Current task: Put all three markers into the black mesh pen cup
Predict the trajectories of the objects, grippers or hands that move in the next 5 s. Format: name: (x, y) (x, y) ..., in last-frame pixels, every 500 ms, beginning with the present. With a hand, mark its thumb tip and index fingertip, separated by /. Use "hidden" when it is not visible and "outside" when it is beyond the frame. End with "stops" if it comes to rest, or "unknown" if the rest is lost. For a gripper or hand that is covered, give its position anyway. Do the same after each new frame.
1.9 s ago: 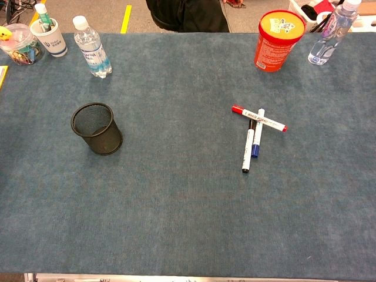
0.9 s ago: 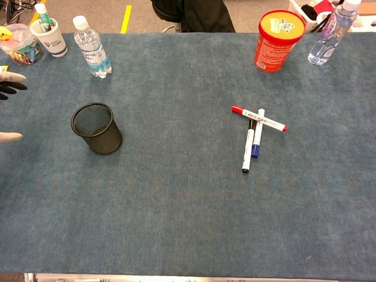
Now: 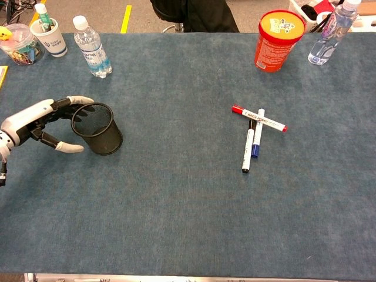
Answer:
black mesh pen cup: (97, 129) (97, 129) (97, 129) (95, 124) (87, 111) (86, 115) (86, 123) (84, 127) (80, 126) (77, 125) (74, 125)
left robot hand: (83, 149)/(93, 101) (97, 146)/(106, 100) (101, 144)/(110, 105) (101, 138)/(103, 100) (94, 126)/(94, 84) (93, 133)/(96, 87) (94, 142)/(98, 95) (91, 145)/(96, 99) (87, 144)/(91, 98) (84, 143)/(88, 97) (81, 143)/(85, 97)
right robot hand: outside outside outside outside (346, 92)/(334, 75) (302, 122)/(289, 110) (267, 151)/(253, 142) (263, 165)/(247, 155) (257, 169)/(243, 161) (253, 167)/(241, 159) (249, 166)/(242, 161)

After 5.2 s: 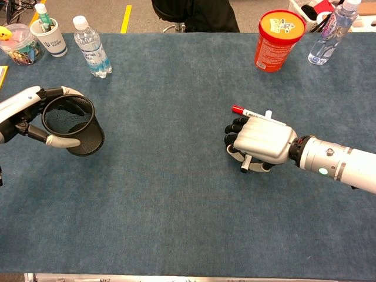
black mesh pen cup: (73, 125) (76, 122) (89, 118) (105, 121) (124, 126) (137, 122) (136, 119) (122, 119) (113, 123) stops
black-capped marker: (251, 147) (247, 124) (219, 96) (177, 83) (148, 80) (139, 91) (143, 118) (129, 116) (121, 121) stops
left robot hand: (80, 143)/(84, 97) (83, 139)/(86, 94) (96, 134)/(99, 90) (111, 137)/(115, 93) (130, 141)/(133, 97) (142, 138)/(144, 94) (142, 135)/(146, 91) (128, 135)/(134, 92) (119, 141)/(126, 96) stops
right robot hand: (248, 166)/(243, 161) (241, 141)/(237, 133) (215, 105)/(212, 93) (175, 86)/(173, 72) (143, 77)/(141, 61) (133, 81)/(128, 56) (150, 95)/(134, 47) (221, 83)/(209, 55) (282, 116)/(269, 100) (300, 123)/(286, 109) (302, 128)/(288, 114)

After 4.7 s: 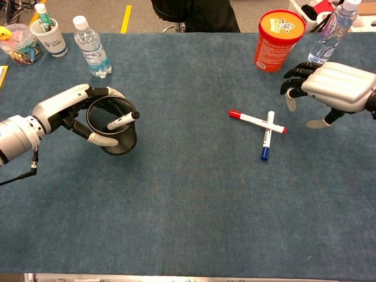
black mesh pen cup: (112, 125) (110, 125) (107, 122) (100, 120) (97, 120) (96, 121) stops
black-capped marker: (120, 122) (119, 121) (115, 120) (108, 118) (105, 118) (104, 118) (103, 118) stops
red-capped marker: (257, 122) (257, 122) (254, 120) (231, 120) (226, 128) stops
left robot hand: (117, 143)/(125, 98) (116, 142)/(124, 98) (113, 140)/(120, 96) (106, 139)/(113, 94) (103, 138)/(110, 93) (103, 139)/(109, 94) stops
right robot hand: (307, 125)/(293, 111) (298, 132)/(284, 116) (281, 130)/(269, 117) (256, 132)/(243, 116) (260, 143)/(246, 129) (264, 150)/(250, 139) (266, 155)/(254, 147) (263, 154)/(253, 149) (265, 153)/(256, 148) (267, 154)/(259, 148) (269, 155)/(262, 149)

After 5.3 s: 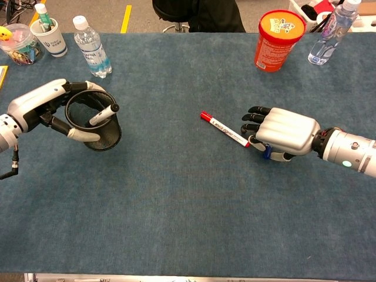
black mesh pen cup: (93, 119) (95, 119) (109, 120) (127, 123) (138, 124) (136, 121) (122, 121) (111, 122) (105, 121) (101, 120) (96, 119)
black-capped marker: (100, 116) (103, 116) (118, 117) (135, 121) (147, 122) (144, 120) (127, 123) (117, 124) (111, 123) (106, 121) (102, 120)
blue-capped marker: (271, 136) (262, 117) (234, 86) (186, 75) (148, 78) (140, 98) (130, 119) (120, 119) (115, 118) (110, 116) (105, 115)
left robot hand: (100, 137)/(106, 92) (102, 136)/(108, 91) (115, 138)/(122, 92) (132, 141)/(138, 95) (143, 143)/(147, 95) (141, 139)/(146, 93) (127, 139)/(135, 94) (117, 140)/(125, 95) (111, 139)/(118, 94) (107, 138)/(113, 93) (102, 136)/(108, 92)
right robot hand: (270, 155)/(264, 150) (260, 135)/(256, 126) (233, 95)/(232, 82) (184, 72)/(186, 57) (145, 69)/(148, 53) (149, 81)/(144, 57) (193, 81)/(176, 38) (258, 109)/(241, 91) (269, 131)/(250, 119) (257, 139)/(238, 128) (246, 139)/(229, 130)

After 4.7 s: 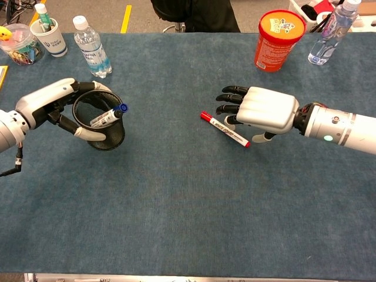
black mesh pen cup: (99, 119) (93, 119) (90, 117) (87, 116) (85, 116) (90, 117) (111, 122) (130, 119) (141, 116) (138, 116) (134, 116)
black-capped marker: (105, 121) (100, 119) (97, 118) (93, 117) (91, 116) (97, 117) (118, 122) (138, 118) (149, 116) (147, 115) (145, 116)
blue-capped marker: (108, 116) (103, 115) (100, 113) (97, 112) (94, 112) (100, 113) (121, 117) (140, 113) (152, 112) (150, 110) (147, 110)
red-capped marker: (225, 129) (221, 126) (218, 127) (216, 128) (222, 124) (211, 101) (184, 68) (147, 70) (139, 79) (143, 94) (145, 105)
left robot hand: (105, 137)/(112, 92) (100, 136)/(106, 91) (97, 135)/(103, 90) (94, 134)/(99, 89) (92, 133)/(97, 89) (97, 135)/(103, 90) (117, 139)/(124, 95) (136, 136)/(143, 91) (147, 133)/(151, 89) (143, 132)/(149, 88) (140, 133)/(146, 90)
right robot hand: (253, 139)/(234, 129) (242, 139)/(225, 130) (233, 139)/(218, 132) (226, 139)/(214, 135) (224, 137)/(217, 133) (211, 113)/(205, 104) (182, 72)/(180, 57) (143, 69)/(143, 49) (133, 78)/(133, 58) (159, 67)/(149, 33) (198, 56)/(184, 11)

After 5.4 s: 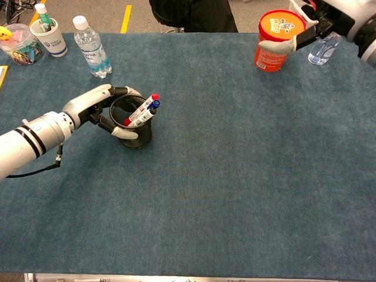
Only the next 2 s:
black-capped marker: (141, 120) (139, 123) (134, 125) stops
blue-capped marker: (143, 115) (142, 118) (137, 120) stops
left robot hand: (137, 136)/(142, 96) (137, 139)/(145, 99) (132, 137)/(141, 85) (99, 123)/(107, 63) (52, 103)/(47, 35)
right robot hand: (259, 44)/(258, 0) (270, 41)/(267, 0) (278, 36)/(276, 0) (315, 40)/(314, 0) outside

